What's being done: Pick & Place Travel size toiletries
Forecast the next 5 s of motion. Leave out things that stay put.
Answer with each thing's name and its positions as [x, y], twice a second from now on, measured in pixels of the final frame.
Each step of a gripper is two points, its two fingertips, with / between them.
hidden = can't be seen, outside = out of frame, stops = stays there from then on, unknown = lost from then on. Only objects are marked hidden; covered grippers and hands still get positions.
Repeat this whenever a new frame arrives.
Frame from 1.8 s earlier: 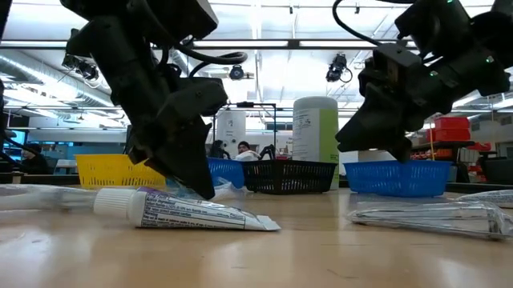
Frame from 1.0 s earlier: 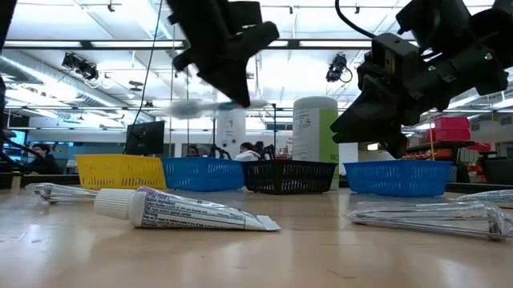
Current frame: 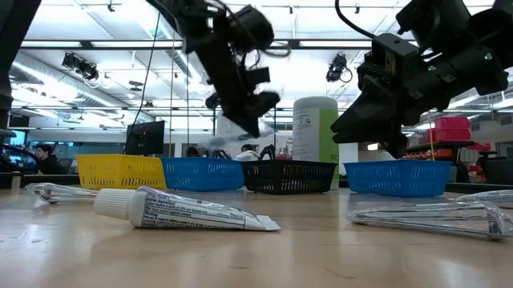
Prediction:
wrapped blue toothbrush: [236, 139] [222, 154] hidden hidden hidden hidden hidden hidden hidden hidden hidden
clear packet of cotton swabs: [431, 218] [431, 218] [431, 218] [431, 218] [431, 218] [431, 218] [431, 218] [431, 218] [378, 157] [321, 108] [303, 134]
robot's left gripper: [254, 136]/[255, 136] [241, 150]/[242, 151] [233, 154]/[237, 156] [242, 130]/[251, 134] [231, 95]/[238, 96] [229, 89]/[236, 89] [234, 90]/[241, 90] [237, 88]/[243, 88] stops
robot's right gripper: [332, 131]/[334, 139] [323, 126]/[325, 132] [313, 108]/[317, 121] [308, 101]/[312, 116] [301, 53]/[301, 70] [380, 88]/[372, 119] [421, 186]/[414, 197] [440, 234]/[428, 229] [398, 182]/[396, 183] [322, 112]/[324, 112] [296, 135]/[297, 134]

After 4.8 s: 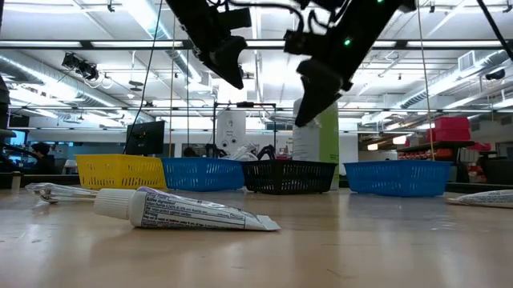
clear packet of cotton swabs: [306, 122] [298, 152] hidden hidden hidden hidden hidden hidden hidden hidden hidden
small white toothpaste tube: [494, 199] [494, 199] [494, 199] [494, 199] [494, 199] [492, 199] [475, 181] [387, 121] [386, 140] hidden hidden
robot's left gripper: [237, 86]/[241, 88] [239, 85]/[243, 87] [238, 85]/[243, 87] [238, 85]/[243, 86] [238, 85]/[244, 86] [238, 85]/[244, 86] [237, 86]/[243, 87] [204, 77]/[208, 78] [158, 65]/[161, 67] [166, 91]/[165, 87] [159, 92]/[161, 83]
robot's right gripper: [299, 124]/[301, 123] [297, 152]/[298, 150] [302, 158]/[302, 154] [363, 121]/[363, 124] [511, 151]/[500, 152] outside outside/[511, 200] [373, 114]/[375, 114] [397, 149]/[401, 147] [400, 162]/[406, 158] [307, 108]/[316, 112]

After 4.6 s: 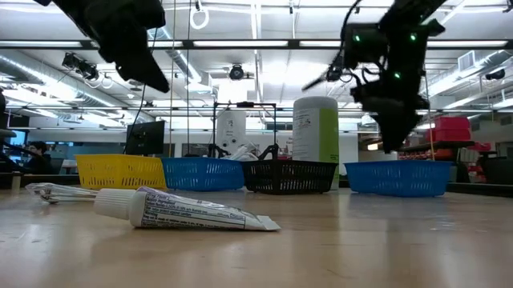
robot's left gripper: [168, 91]/[168, 87] [155, 92]/[156, 82] [137, 125]/[135, 119] [138, 145]/[138, 141] [143, 143]/[143, 137] [63, 131]/[27, 118] outside outside outside outside [181, 98]/[180, 98]
robot's right gripper: [388, 154]/[396, 151] [297, 96]/[304, 101] [294, 93]/[300, 97] [301, 101]/[305, 105] [302, 102]/[306, 106] [303, 103]/[307, 107] [305, 104]/[309, 108] [305, 101]/[309, 105] [305, 100]/[308, 105] [304, 100]/[307, 104] [297, 93]/[301, 99]

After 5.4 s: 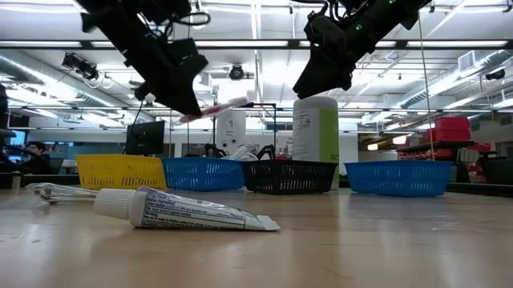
wrapped red toothbrush: [212, 110] [227, 151] [233, 154] [233, 154] [233, 155] [229, 154] [219, 148] [213, 144] hidden hidden hidden
robot's left gripper: [198, 117]/[200, 116] [201, 155]/[206, 156] [201, 152]/[211, 153] [235, 135]/[243, 134] [236, 148]/[243, 152] [237, 155]/[239, 156] [224, 123]/[224, 123] [221, 138]/[222, 138] [216, 137]/[223, 138] [209, 95]/[213, 90] [168, 141]/[166, 134]
robot's right gripper: [295, 91]/[299, 96] [296, 92]/[299, 97] [296, 92]/[300, 97] [295, 91]/[299, 96] [297, 93]/[301, 98] [297, 93]/[301, 98] [297, 93]/[301, 98] [297, 93]/[300, 97] [298, 94]/[301, 98] [317, 110]/[320, 114] [316, 102]/[317, 107]

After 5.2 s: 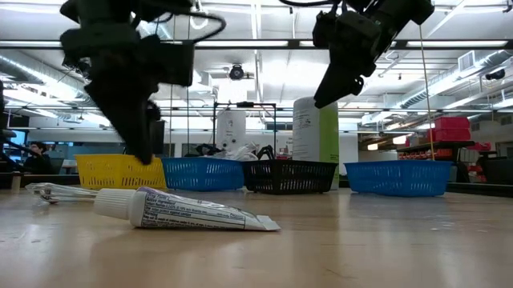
clear packet of cotton swabs: [68, 194] [68, 194] [71, 194] [133, 174] [196, 154] [238, 145] [248, 150] [281, 138] [301, 138] [299, 161] hidden
robot's left gripper: [147, 165]/[142, 160] [85, 191]/[66, 190] [75, 204]/[65, 205] [201, 151]/[198, 153] [233, 142]/[232, 144] [233, 143]/[232, 145] [234, 142]/[233, 145] [234, 141]/[234, 145] [234, 141]/[234, 145] [237, 139]/[237, 143] [234, 143]/[235, 143]
robot's right gripper: [317, 100]/[317, 106] [316, 97]/[316, 103] [304, 116]/[303, 120] [265, 132]/[265, 137] [245, 139]/[249, 144] [242, 135]/[244, 137] [250, 145]/[251, 146] [311, 123]/[311, 123] [305, 141]/[305, 140] [299, 160]/[299, 158] [284, 149]/[285, 147]

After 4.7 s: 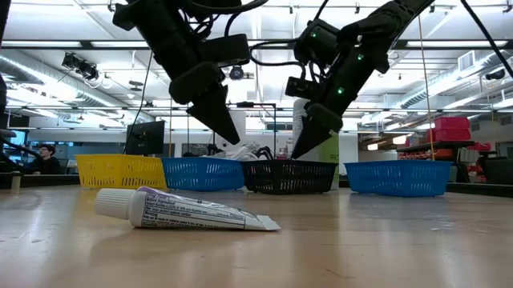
small white toothpaste tube: [184, 211] [184, 211] [184, 211] [184, 211] [198, 211] [266, 168] [281, 165] [287, 173] [336, 167] [387, 120] [396, 130]
robot's left gripper: [236, 140]/[237, 143] [232, 141]/[232, 139] [185, 119]/[178, 102] [135, 204]/[118, 208] [143, 217]/[135, 220] [217, 181]/[216, 182] [231, 177]/[232, 177] [232, 176]/[234, 175] [235, 172]/[240, 171] [240, 165]/[247, 164] [242, 164]/[249, 162]
robot's right gripper: [294, 157]/[295, 154] [279, 143]/[281, 142] [284, 126]/[282, 132] [295, 79]/[284, 98] [288, 95]/[278, 113] [289, 163]/[268, 177] [285, 177]/[271, 183] [283, 185]/[276, 187] [350, 181]/[339, 182] [402, 121]/[403, 117] [390, 129]/[397, 125]

